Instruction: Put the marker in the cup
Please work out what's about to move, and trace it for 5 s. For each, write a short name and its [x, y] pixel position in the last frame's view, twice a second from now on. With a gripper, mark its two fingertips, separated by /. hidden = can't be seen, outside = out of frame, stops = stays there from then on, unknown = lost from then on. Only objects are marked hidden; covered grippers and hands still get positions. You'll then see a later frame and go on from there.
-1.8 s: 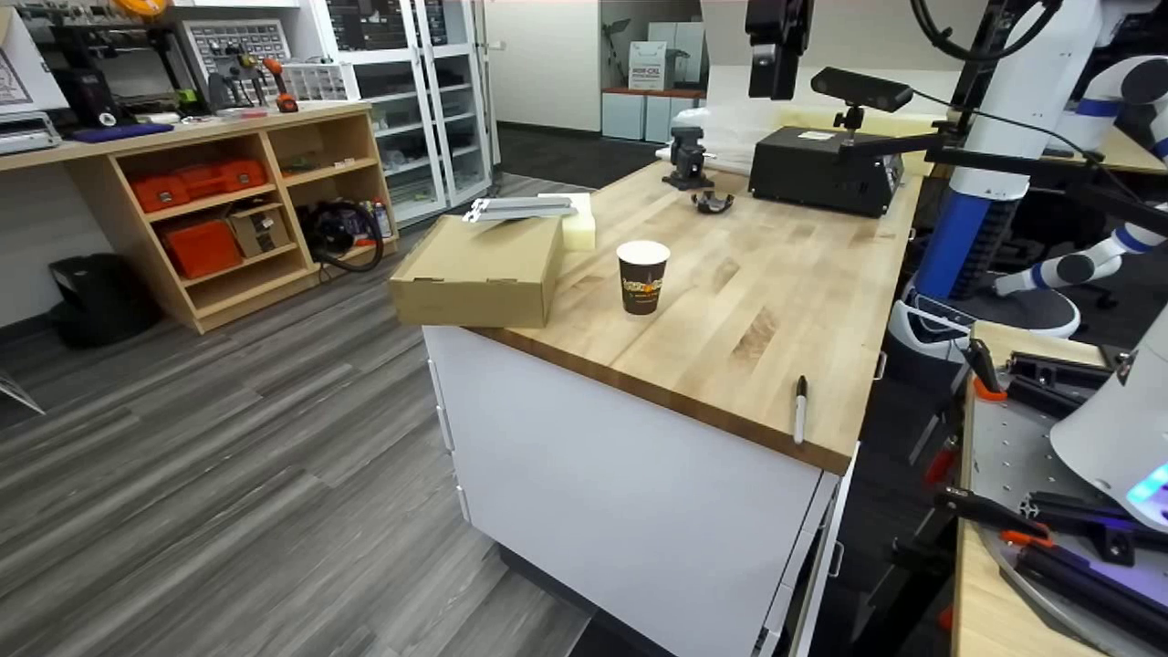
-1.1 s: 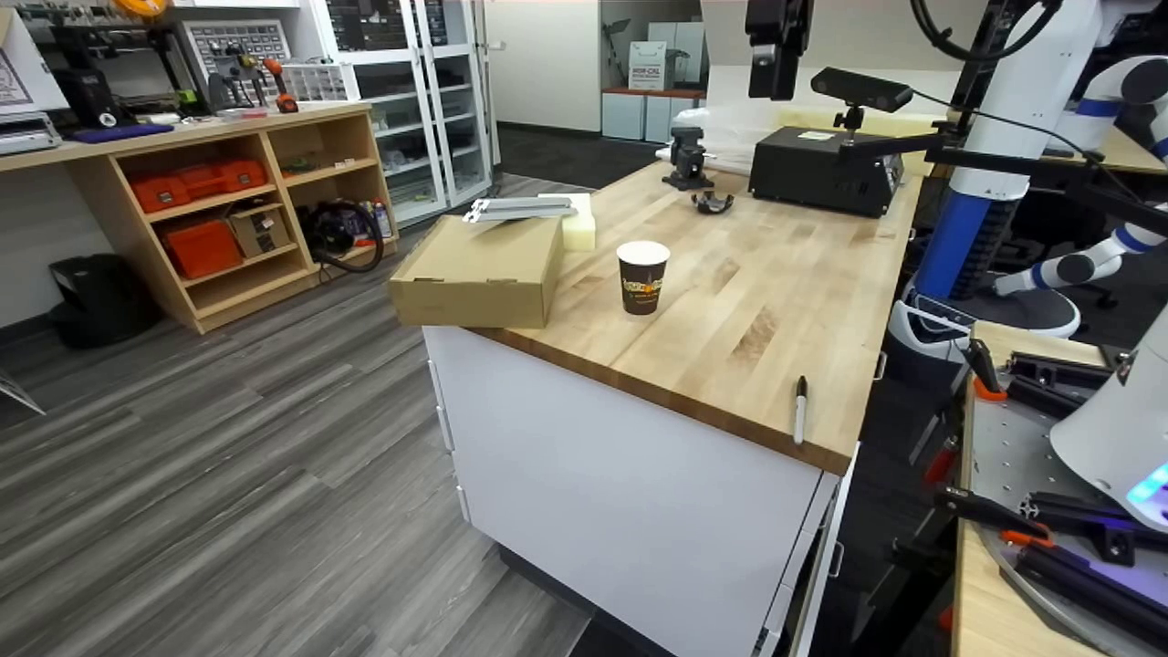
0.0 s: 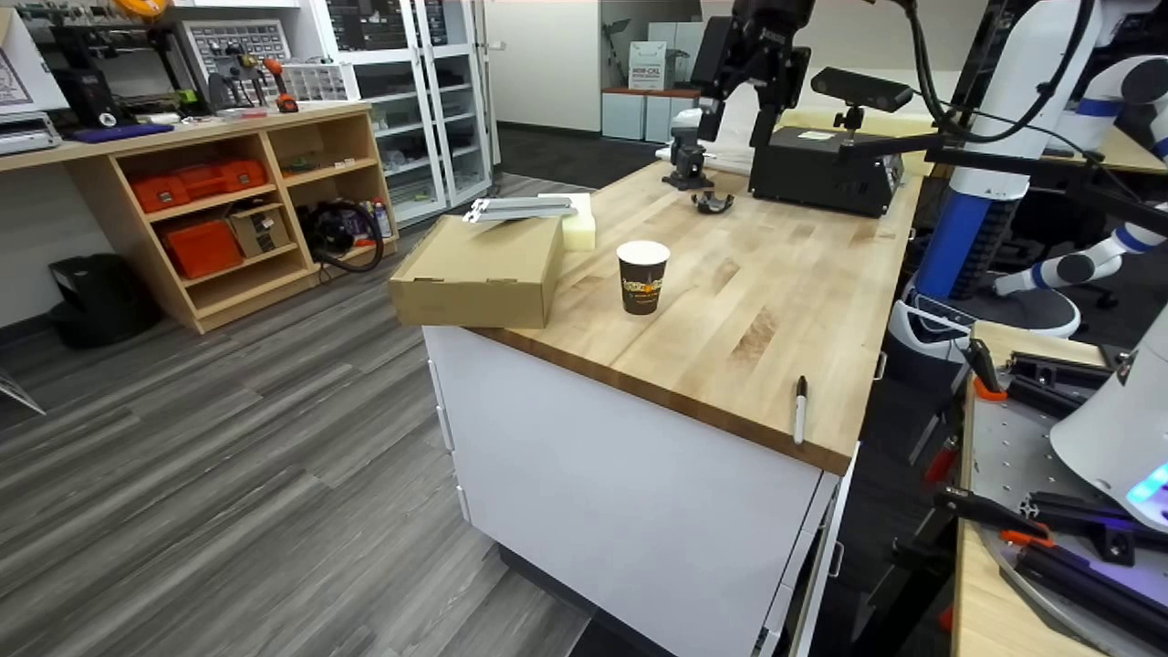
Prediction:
gripper: [755, 148]/[708, 141] [727, 178]/[668, 166] [678, 224]/[622, 204] [643, 207]/[591, 175] [686, 207]/[631, 180] [706, 237]/[649, 210] [748, 290]/[695, 267] [781, 331]/[721, 314] [798, 364]/[737, 345] [798, 380]/[736, 361] [815, 393]/[750, 377]

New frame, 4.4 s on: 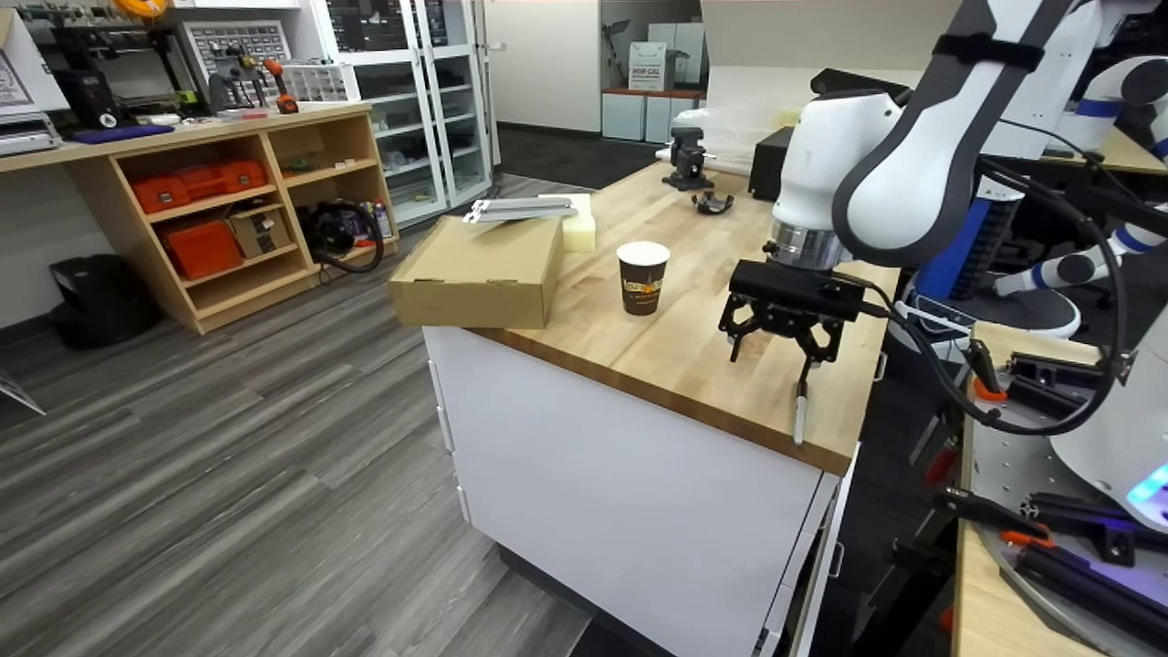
grey marker with black cap: [799, 409] [799, 409] [799, 409] [799, 409] [799, 409] [795, 406] [792, 403] [797, 403] [791, 371] [770, 296] [739, 235]
gripper: [798, 377]/[736, 358] [809, 390]/[744, 373] [824, 394]/[762, 380] [816, 394]/[769, 383] [825, 397]/[770, 384] [805, 398]/[782, 393] [799, 397]/[789, 395] [802, 398]/[792, 396] [807, 368]/[797, 366] [782, 281]/[772, 279] [739, 219]/[731, 216]

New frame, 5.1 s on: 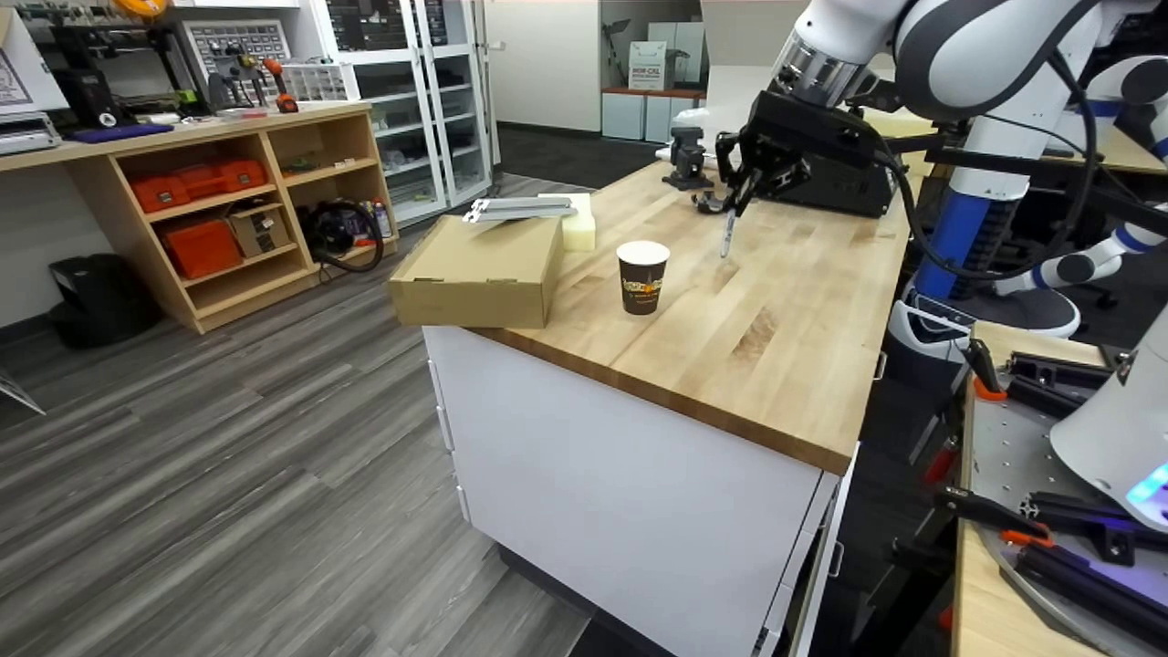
grey marker with black cap: [730, 223] [711, 183] [682, 160] [655, 154] [637, 172] [625, 188] [634, 196] [625, 209] [627, 215] [635, 219] [648, 215]
gripper: [733, 211]/[725, 207] [713, 174]/[705, 171] [688, 135]/[680, 133] [652, 141]/[644, 139] [629, 163]/[621, 161] [631, 172]/[623, 171] [641, 179]/[634, 177] [631, 193]/[623, 192] [634, 200]/[626, 199] [642, 202]/[634, 201] [655, 198]/[648, 197]

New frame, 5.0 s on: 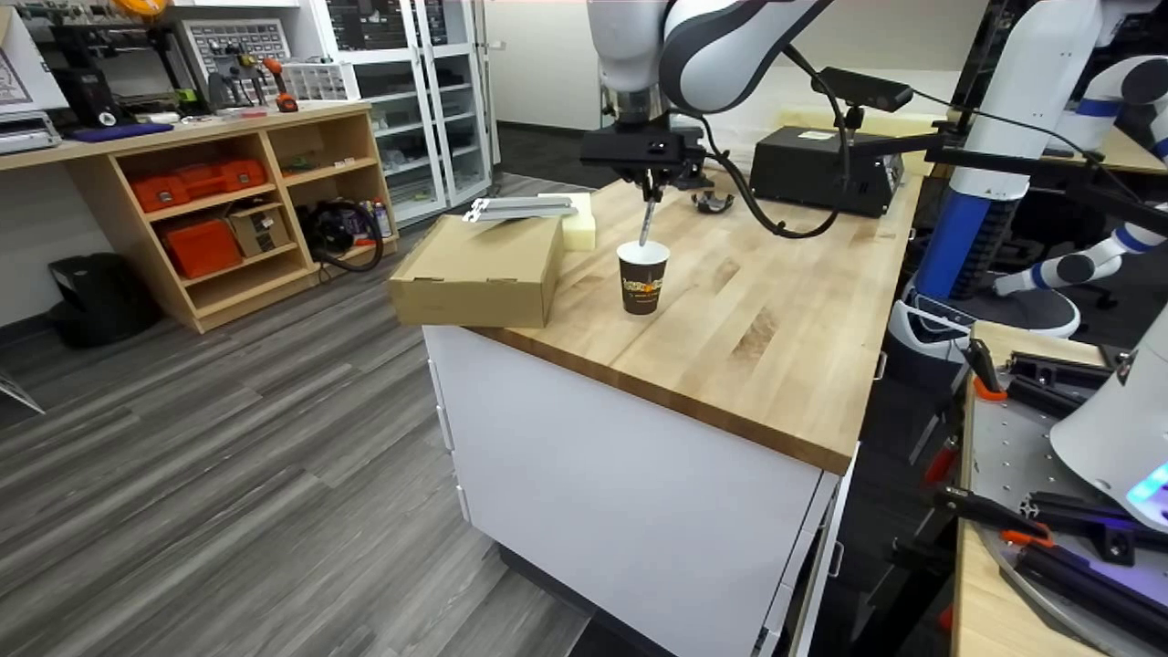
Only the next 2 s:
grey marker with black cap: [648, 215] [658, 234] [651, 272] stops
gripper: [655, 198]/[648, 197] [670, 195]/[658, 194] [682, 184]/[645, 181] [671, 161]/[619, 150] [674, 162]/[621, 150]

